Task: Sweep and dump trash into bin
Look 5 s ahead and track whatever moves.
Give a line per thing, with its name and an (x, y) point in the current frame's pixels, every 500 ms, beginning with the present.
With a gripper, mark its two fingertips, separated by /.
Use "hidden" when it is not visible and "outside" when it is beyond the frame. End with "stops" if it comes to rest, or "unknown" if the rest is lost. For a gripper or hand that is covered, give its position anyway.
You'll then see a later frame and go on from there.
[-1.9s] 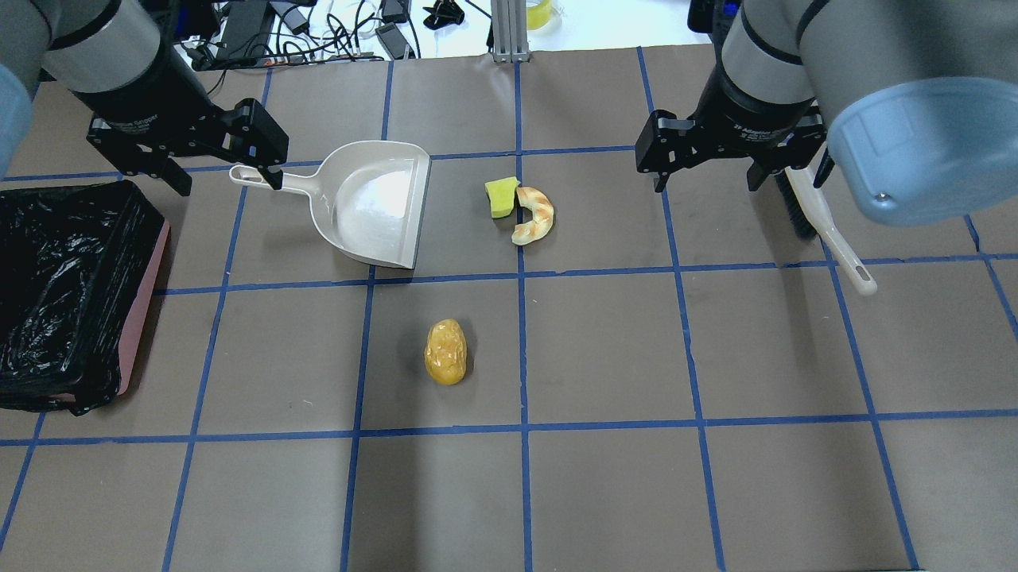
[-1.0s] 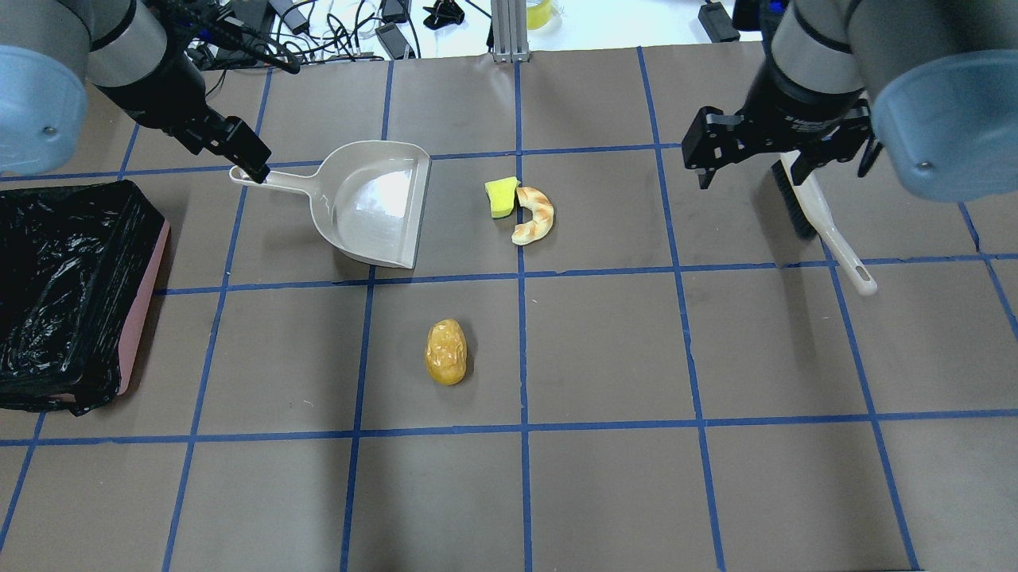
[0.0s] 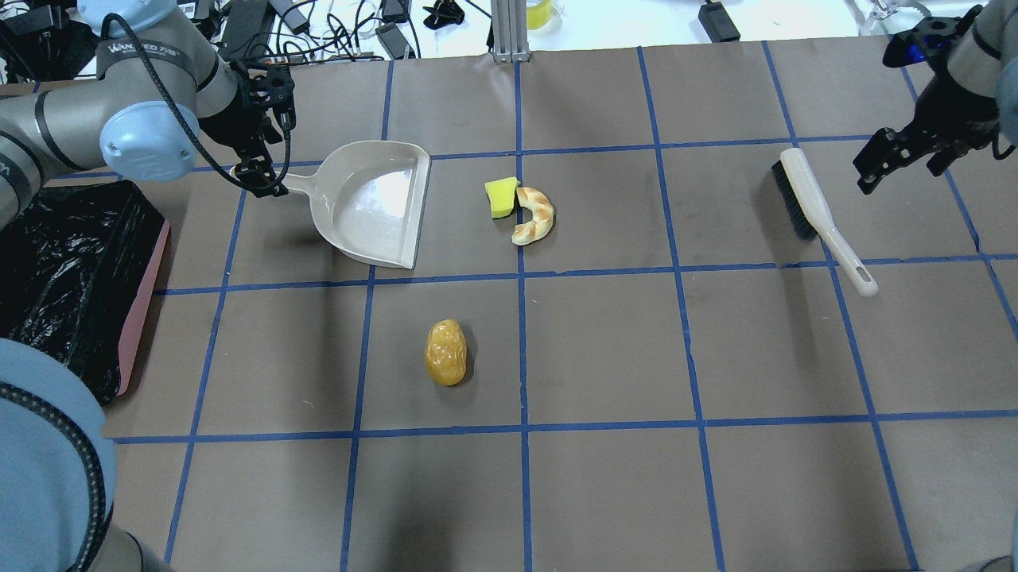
white hand brush with black bristles: (818, 214) (818, 214) (818, 214) (818, 214) (818, 210) (798, 199) (719, 195) (640, 190) (578, 191) (522, 195) (472, 195)
yellow sponge piece: (501, 197) (501, 197) (501, 197) (501, 197) (501, 197) (501, 197) (501, 197) (501, 197) (481, 200) (454, 205) (430, 209)
curved croissant piece: (534, 216) (534, 216) (534, 216) (534, 216) (534, 216) (534, 216) (534, 216) (534, 216) (515, 218) (490, 222) (469, 225)
robot's left gripper: (277, 146)/(283, 194) (289, 171)/(289, 214) (293, 178)/(291, 220) (303, 183)/(301, 223) (313, 189)/(311, 224) (321, 203)/(321, 216) (322, 207)/(322, 211) stops
robot's right gripper: (859, 191)/(924, 175) (830, 240)/(887, 228) (818, 262)/(869, 252) (828, 266)/(851, 261) (834, 261)/(849, 258) (795, 245)/(812, 244) (701, 242)/(718, 241) (627, 240)/(643, 239) (573, 245)/(588, 245) (527, 248)/(543, 249) (463, 242)/(478, 245)

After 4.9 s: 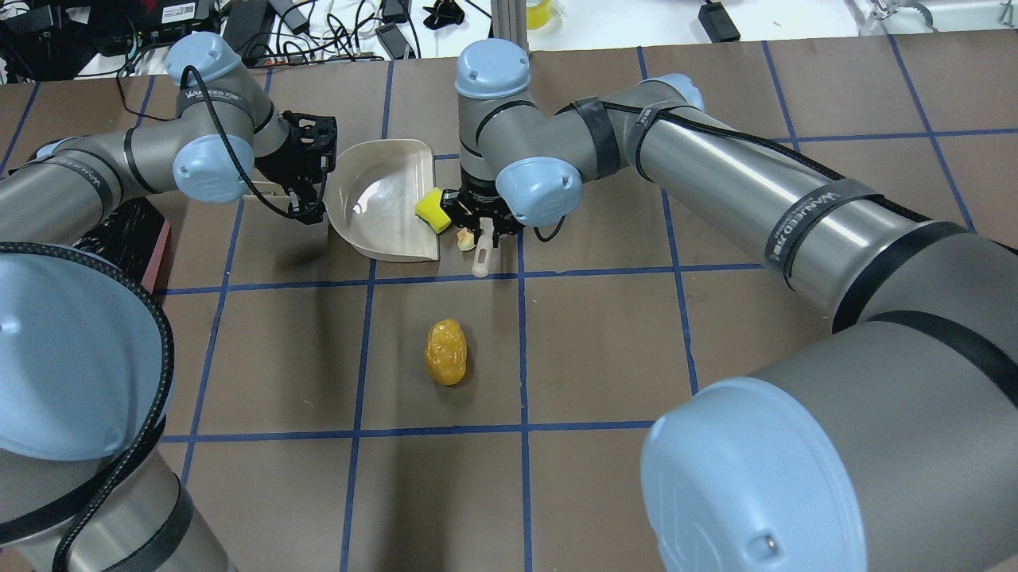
white dustpan: (366, 199) (366, 199) (366, 199) (366, 199) (366, 201) (366, 203) (366, 203) (366, 203) (364, 204) (344, 236) (333, 302)
white hand brush with black bristles: (480, 197) (447, 190) (416, 181) (442, 176) (471, 215) (462, 246) (423, 227) (406, 209) (433, 193) (502, 199) (515, 302)
yellow sponge piece: (434, 208) (418, 212) (402, 216) (398, 214) (399, 217) (398, 219) (371, 215) (356, 212) (357, 211) (336, 241) (323, 305)
curved croissant piece: (471, 224) (463, 226) (455, 229) (456, 225) hidden hidden hidden hidden (385, 210) (366, 241) (355, 305)
robot's left gripper: (328, 210)/(328, 214) (329, 209)/(329, 213) (329, 208)/(329, 213) (329, 208)/(329, 213) (330, 217)/(329, 221) (329, 217)/(329, 222) (328, 216)/(328, 221) (328, 215)/(328, 220) (324, 214)/(323, 218) (298, 249)/(297, 254) (292, 303)/(290, 309)
robot's right gripper: (480, 243)/(495, 246) (408, 230)/(423, 235) (391, 224)/(406, 229) (445, 228)/(461, 231) (470, 282)/(485, 285) (444, 299)/(459, 303) (394, 269)/(409, 276) (367, 251)/(381, 259) (429, 238)/(444, 244) (499, 261)/(516, 263) (514, 341)/(532, 343)

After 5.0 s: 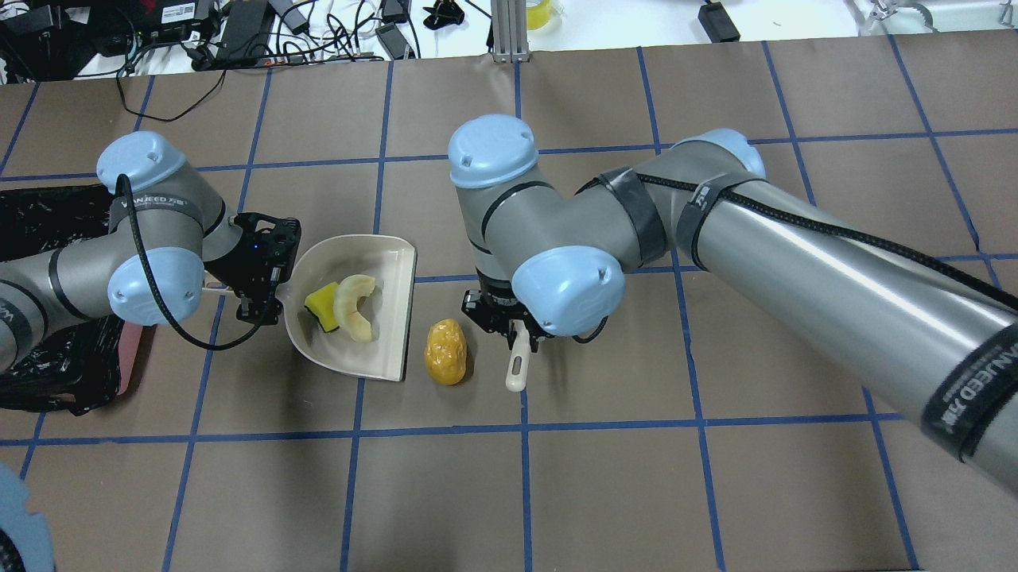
white dustpan: (332, 304) (334, 316) (336, 324) (336, 324) (336, 321) (333, 317) (327, 307) (300, 289) (200, 234) hidden hidden
white hand brush with black bristles: (515, 305) (498, 336) (469, 362) (407, 346) (366, 337) (371, 319) (406, 285) (526, 211) (691, 173) (771, 168) (798, 175)
yellow sponge piece: (323, 307) (326, 318) (328, 326) (325, 326) hidden hidden (310, 294) (290, 283) (188, 234) hidden hidden
curved croissant piece: (355, 307) (357, 318) (357, 326) hidden hidden hidden (334, 310) (318, 292) (223, 234) hidden hidden
orange-yellow potato: (447, 353) (445, 353) hidden hidden hidden (361, 356) (360, 348) (337, 331) (240, 266) hidden hidden
robot's left gripper: (292, 305)/(291, 310) (294, 326)/(293, 331) (294, 325)/(293, 331) (293, 323)/(292, 329) (292, 321)/(291, 327) (289, 315)/(288, 320) (278, 310)/(278, 315) (257, 301)/(257, 306) (166, 256)/(166, 261) (1, 274)/(2, 279) outside
robot's right gripper: (514, 343)/(531, 345) (485, 396)/(503, 397) (446, 411)/(464, 414) (357, 383)/(373, 390) (333, 378)/(349, 385) (358, 360)/(374, 367) (431, 320)/(448, 325) (559, 255)/(579, 256) (715, 220)/(735, 221) (799, 226)/(818, 226) (819, 230)/(837, 230)

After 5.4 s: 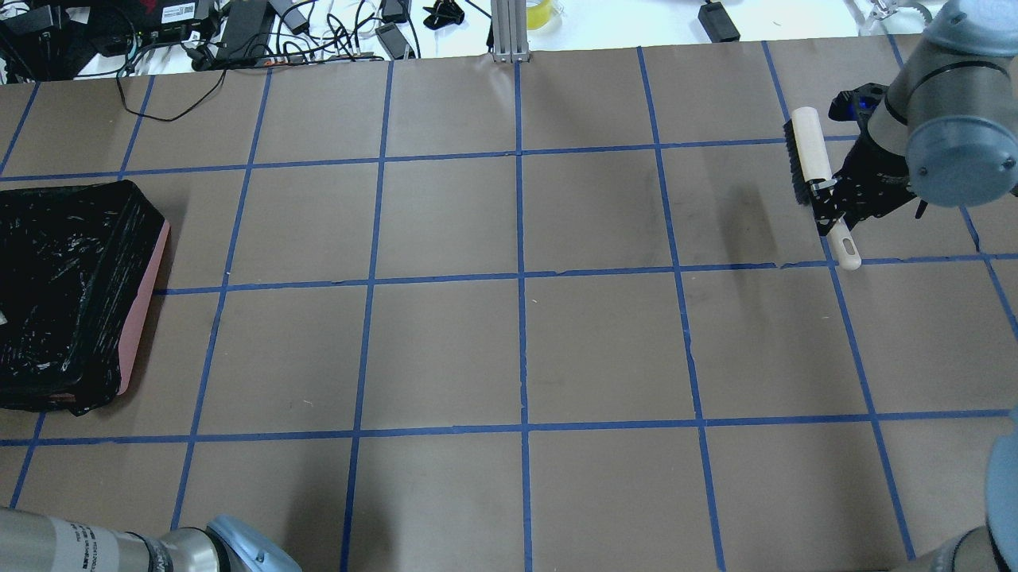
white dustpan: hidden hidden (2, 324) hidden (1, 259) (3, 267) (4, 266) (5, 252) (3, 226) (2, 207) hidden
white hand brush with black bristles: (821, 181) (822, 186) (820, 191) (815, 195) (812, 201) stops
curved croissant piece: hidden hidden (30, 266) (83, 280) stops
robot's right gripper: (818, 235)/(835, 234) (821, 240)/(838, 239) (817, 242)/(833, 242) (814, 247)/(830, 246) (811, 250)/(828, 250) (805, 249)/(835, 249) (806, 235)/(854, 235) (838, 199)/(911, 203) (787, 177)/(867, 182) (747, 178)/(826, 182) (701, 192)/(778, 190)

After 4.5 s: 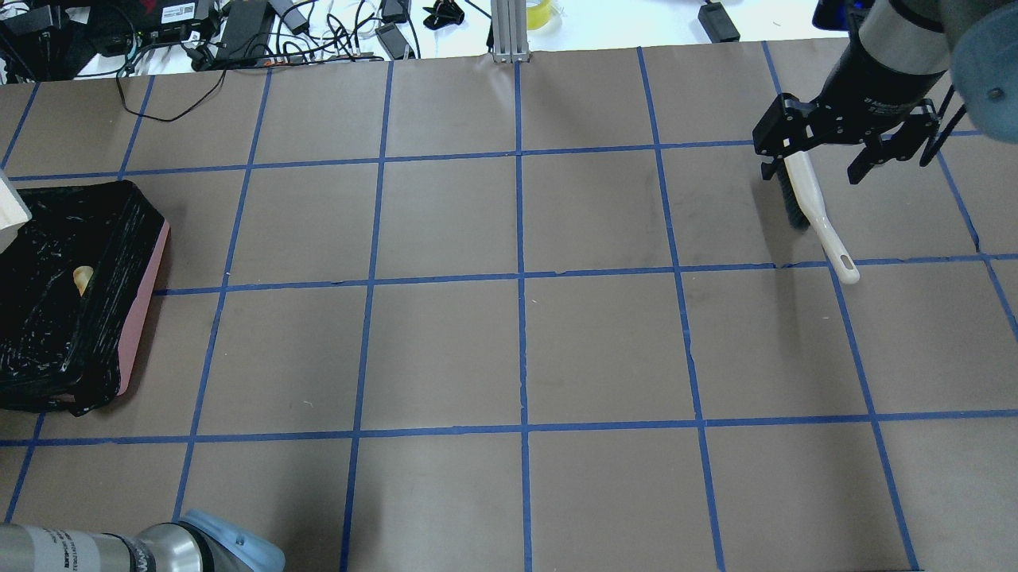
white dustpan: (2, 207) hidden hidden hidden hidden hidden hidden (132, 156) (298, 169) (344, 191) (354, 206)
yellow sponge piece: hidden hidden hidden hidden (35, 317) (49, 290) (49, 289) (49, 289) (49, 289) (49, 289) hidden
robot's left gripper: outside outside outside outside outside outside outside (101, 147)/(99, 153) (228, 162)/(227, 167) (281, 189)/(279, 194) (289, 203)/(288, 208)
robot's right gripper: (752, 178)/(830, 182) (703, 191)/(780, 189) (704, 199)/(782, 195) (705, 197)/(785, 194) (705, 200)/(785, 197) (706, 202)/(785, 198) (707, 203)/(787, 199) (707, 202)/(787, 198) (710, 196)/(793, 193) (711, 198)/(795, 195) (711, 205)/(794, 202)

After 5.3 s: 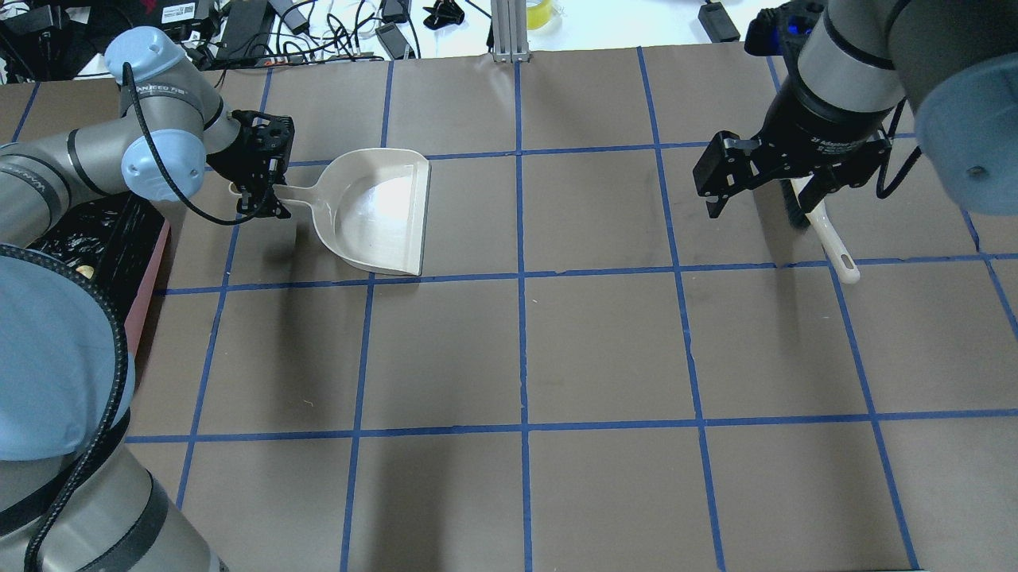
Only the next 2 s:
robot's left gripper: (290, 200)/(287, 215) (266, 165)/(274, 207) (242, 151)/(272, 190) (246, 163)/(310, 183) (237, 184)/(316, 183)

